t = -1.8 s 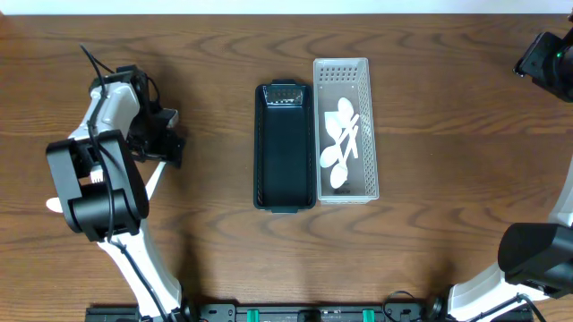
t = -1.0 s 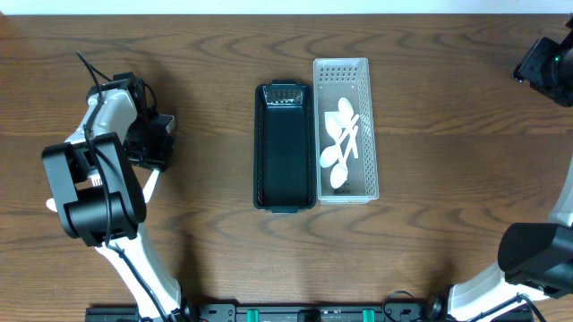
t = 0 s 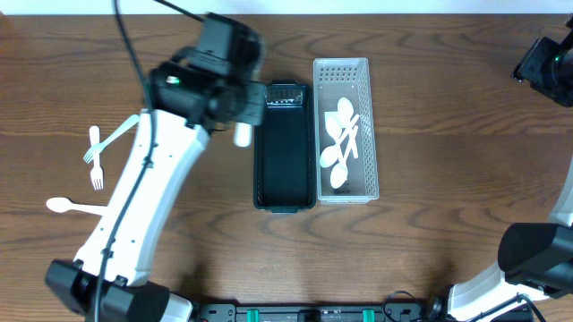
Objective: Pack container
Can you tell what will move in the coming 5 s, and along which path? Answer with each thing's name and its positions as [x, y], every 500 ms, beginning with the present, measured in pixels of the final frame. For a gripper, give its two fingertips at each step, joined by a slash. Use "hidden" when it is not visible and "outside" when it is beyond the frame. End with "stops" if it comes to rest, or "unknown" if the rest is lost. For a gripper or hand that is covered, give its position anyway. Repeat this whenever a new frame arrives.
white plastic fork: [244, 106] [281, 135] [285, 154] stops
robot's left gripper: [246, 99]/[249, 100] [282, 129]/[285, 129] [276, 143]/[292, 145] [252, 112]/[284, 125] [84, 106]/[133, 101] [60, 161]/[96, 145] [91, 195]/[121, 180] [87, 185]/[119, 174] [82, 180]/[113, 169] [88, 178]/[118, 167] [94, 177]/[115, 170]
robot's right gripper: [519, 70]/[546, 86] [518, 73]/[545, 89] [518, 73]/[545, 89] [518, 73]/[545, 90] [518, 73]/[545, 90] [517, 73]/[546, 90] [517, 73]/[546, 90] [515, 77]/[545, 95] [514, 81]/[543, 99] stops

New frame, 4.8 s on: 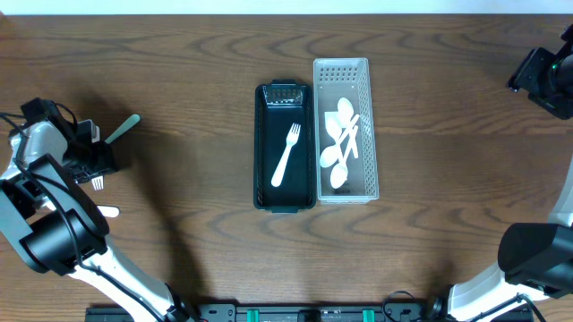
white plastic fork: [96, 158] [99, 157] [100, 157] [103, 158] [107, 137] [135, 122] [248, 74] [288, 121] [293, 134] [295, 139] [295, 139]
light teal plastic fork: [111, 139] [111, 139] [112, 139] [115, 140] [130, 138] [177, 137] stops
robot's left gripper: [93, 177]/[116, 169] [98, 177]/[111, 172] [100, 176]/[109, 173] [106, 179]/[114, 176] [99, 159]/[108, 157] [135, 143]/[144, 143] [234, 102]/[243, 105] [276, 137]/[284, 139] [269, 145]/[290, 151] [159, 102]/[202, 100] [21, 204]/[38, 155]

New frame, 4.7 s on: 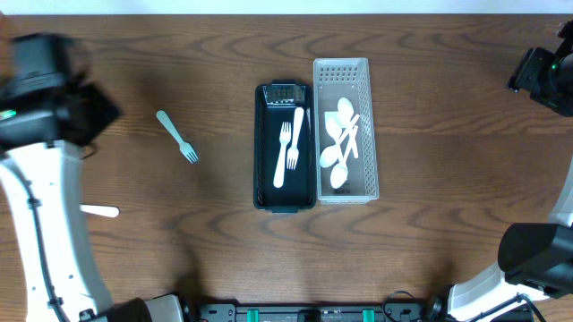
white plastic spoon: [82, 207] [82, 207] [82, 207] [83, 207] [84, 204] [87, 194] [119, 164] [232, 113] [269, 143] [271, 155] [271, 155]
robot's left gripper: [54, 150]/[96, 112] [36, 227]/[46, 181] [61, 230]/[69, 190] [71, 217]/[76, 189] [76, 206]/[80, 189] [79, 199]/[80, 197] [95, 150]/[95, 149] [234, 97]/[235, 97] [269, 137]/[282, 135] [253, 133]/[274, 134] [164, 114]/[188, 100]

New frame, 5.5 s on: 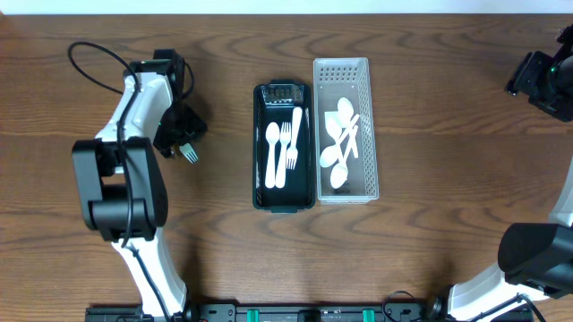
light teal plastic fork: [177, 137] [177, 137] [177, 137] [181, 134] [183, 133] [186, 137] hidden hidden [280, 132] stops
robot's left gripper: [173, 157]/[194, 141] [175, 158]/[197, 145] [179, 152]/[201, 140] [187, 154]/[200, 145] [190, 152]/[197, 148] [189, 161]/[196, 157] [263, 122]/[272, 121] [279, 148]/[287, 148] [254, 132]/[287, 136] [151, 39]/[199, 23] [104, 29]/[153, 17]
robot's right gripper: [511, 87]/[542, 105] [511, 88]/[542, 104] [511, 87]/[542, 104] [512, 88]/[544, 105] [512, 89]/[544, 105] [512, 88]/[544, 105] [513, 88]/[545, 104] [511, 89]/[545, 106] [509, 69]/[545, 83] outside outside/[468, 6]

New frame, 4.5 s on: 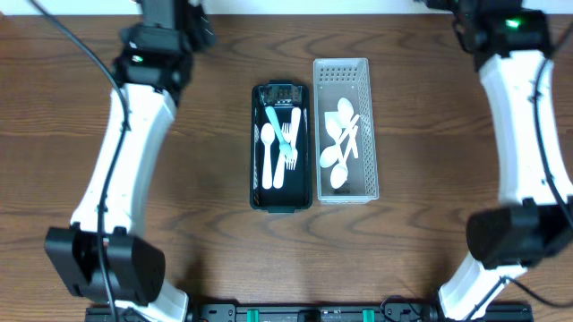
robot's left gripper: [144, 34]/[192, 17] [106, 31]/[155, 19] [109, 82]/[159, 68] [107, 140]/[159, 125] [89, 155]/[145, 139] [101, 166]/[154, 151] [126, 213]/[174, 201] [132, 237]/[179, 226] stops
robot's right gripper: outside [422, 2]/[470, 9] [478, 40]/[530, 60] [452, 118]/[500, 134] [440, 148]/[486, 162] [435, 196]/[483, 208] [451, 203]/[501, 217] [431, 175]/[479, 182] [419, 179]/[469, 179] stops

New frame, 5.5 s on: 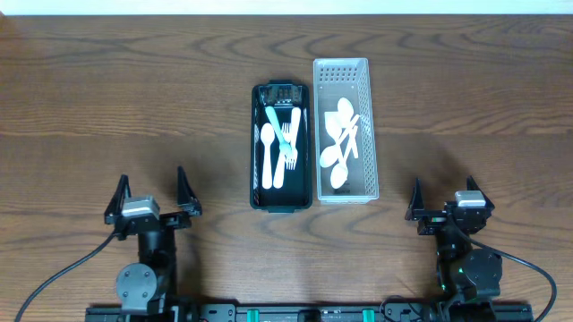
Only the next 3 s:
robot's left gripper: [125, 176]/[177, 168] [149, 182]/[198, 181] stops

